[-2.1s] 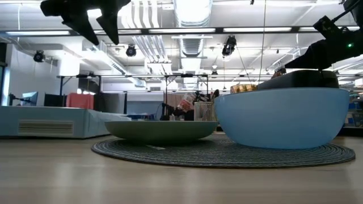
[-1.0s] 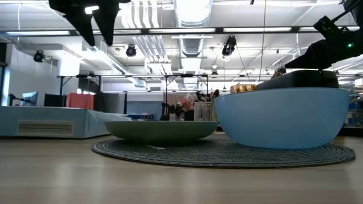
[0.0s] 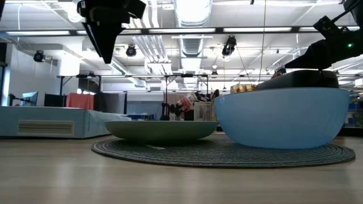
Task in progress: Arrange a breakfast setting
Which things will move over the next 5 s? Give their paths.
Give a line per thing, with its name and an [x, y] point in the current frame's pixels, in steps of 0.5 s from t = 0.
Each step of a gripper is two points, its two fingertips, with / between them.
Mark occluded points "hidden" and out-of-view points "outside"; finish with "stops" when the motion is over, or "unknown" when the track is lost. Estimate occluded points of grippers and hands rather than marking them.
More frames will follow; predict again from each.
robot's left gripper: [101, 58]/[106, 64] [106, 47]/[112, 52] [95, 30]/[107, 28] [92, 27]/[106, 23] [93, 26]/[108, 22] [93, 26]/[107, 22] [93, 26]/[107, 22] [92, 27]/[106, 23] [66, 54]/[81, 57] [40, 84]/[58, 90] [33, 101]/[52, 108]
robot's right gripper: [284, 74]/[286, 73] [284, 75]/[286, 73] [285, 73]/[285, 67] [282, 67]/[285, 66] [279, 60]/[284, 64] [275, 42]/[277, 49] [274, 36]/[275, 45] [259, 22]/[260, 31] [220, 20]/[221, 32] [193, 24]/[196, 35] [165, 42]/[169, 51]

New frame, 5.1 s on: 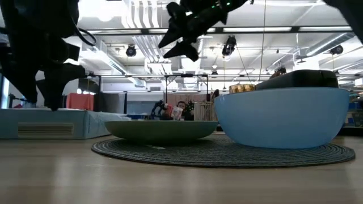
blue bowl: [282, 116] [282, 116] [282, 116] [282, 116] [285, 116] [290, 116] stops
round dark woven placemat: [223, 151] [223, 151] [223, 151] [223, 151] [226, 151] [230, 151] stops
robot's left gripper: [33, 103]/[52, 110] [32, 106]/[52, 113] [32, 106]/[53, 112] [45, 114]/[68, 115] [11, 76]/[38, 65] [34, 61]/[58, 63] [5, 100]/[35, 103] outside/[22, 90] outside outside outside/[10, 88]
robot's right gripper: [160, 46]/[164, 55] [140, 69]/[145, 76] [143, 70]/[148, 76] [139, 85]/[143, 90] [146, 58]/[149, 64] [155, 57]/[158, 62] [143, 72]/[146, 79] [133, 77]/[136, 85] [129, 84]/[132, 92] stops

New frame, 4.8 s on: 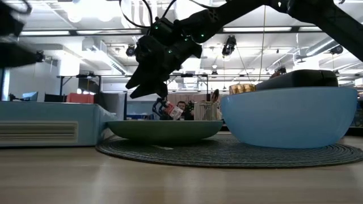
light blue cereal box: [56, 124] [56, 124] [53, 125] [50, 125] [50, 125] [51, 128] [58, 127] [58, 126] [55, 127] [53, 126] [43, 126]
green plate: [165, 131] [165, 131] [167, 131] [169, 131] [169, 131] [169, 131] [169, 131] [173, 129] [173, 131] [173, 122] [170, 116]
blue bowl: [290, 116] [290, 116] [290, 116] [291, 116] [291, 116] [291, 116] [291, 116] [303, 116] [303, 116] [305, 116] [311, 116]
robot's left gripper: outside outside/[16, 104] outside outside outside outside outside outside outside outside outside
robot's right gripper: [129, 84]/[132, 93] [129, 84]/[132, 93] [130, 86]/[133, 94] [123, 58]/[123, 73] [112, 61]/[112, 78] [89, 57]/[93, 74] [99, 89]/[108, 101] [90, 106]/[100, 118] [79, 95]/[88, 108] [74, 108]/[83, 119] [69, 101]/[80, 116]

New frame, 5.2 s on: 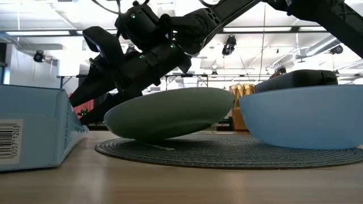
light blue cereal box: [37, 127] [34, 127] [37, 129] [48, 130] [54, 130] [54, 130] [62, 130] [51, 129] [40, 128] [31, 127] [30, 127]
green plate: [168, 113] [168, 114] [174, 117] [171, 116] [168, 112] [170, 107] [186, 131] stops
robot's right gripper: [70, 102]/[81, 116] [69, 101]/[81, 116] [65, 99]/[76, 114] [67, 102]/[80, 117] [70, 117]/[79, 126] [72, 122]/[72, 122] [79, 95]/[81, 98] [89, 87]/[94, 95] [88, 74]/[93, 85] [85, 105]/[91, 114] [69, 104]/[76, 113]

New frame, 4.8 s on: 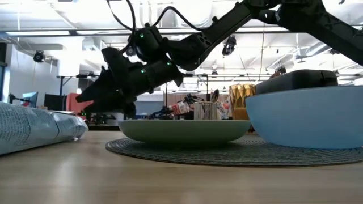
light blue cereal box: [31, 127] [28, 127] [31, 126] [35, 116] [43, 105] [51, 101] [60, 92] [66, 87] [62, 84] [54, 64] [57, 66]
robot's left gripper: outside outside outside outside outside outside outside outside outside [15, 141]/[25, 143] [22, 139]/[32, 141]
robot's right gripper: [79, 96]/[85, 105] [58, 104]/[65, 116] [46, 88]/[48, 100] [58, 85]/[58, 85] [85, 70]/[85, 70] [101, 53]/[101, 53] [106, 35]/[106, 35] [115, 36]/[115, 36] [110, 30]/[110, 30] outside outside

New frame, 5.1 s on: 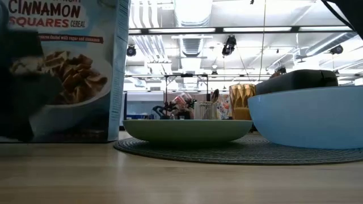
robot's left gripper: [16, 133]/[26, 136] [0, 101]/[27, 106] outside/[30, 100] outside/[30, 98] [11, 73]/[38, 74] outside outside outside outside outside outside
robot's right gripper: outside outside outside outside outside outside outside [300, 47]/[304, 49] [312, 79]/[316, 82] [314, 82]/[317, 84] [313, 81]/[314, 83]

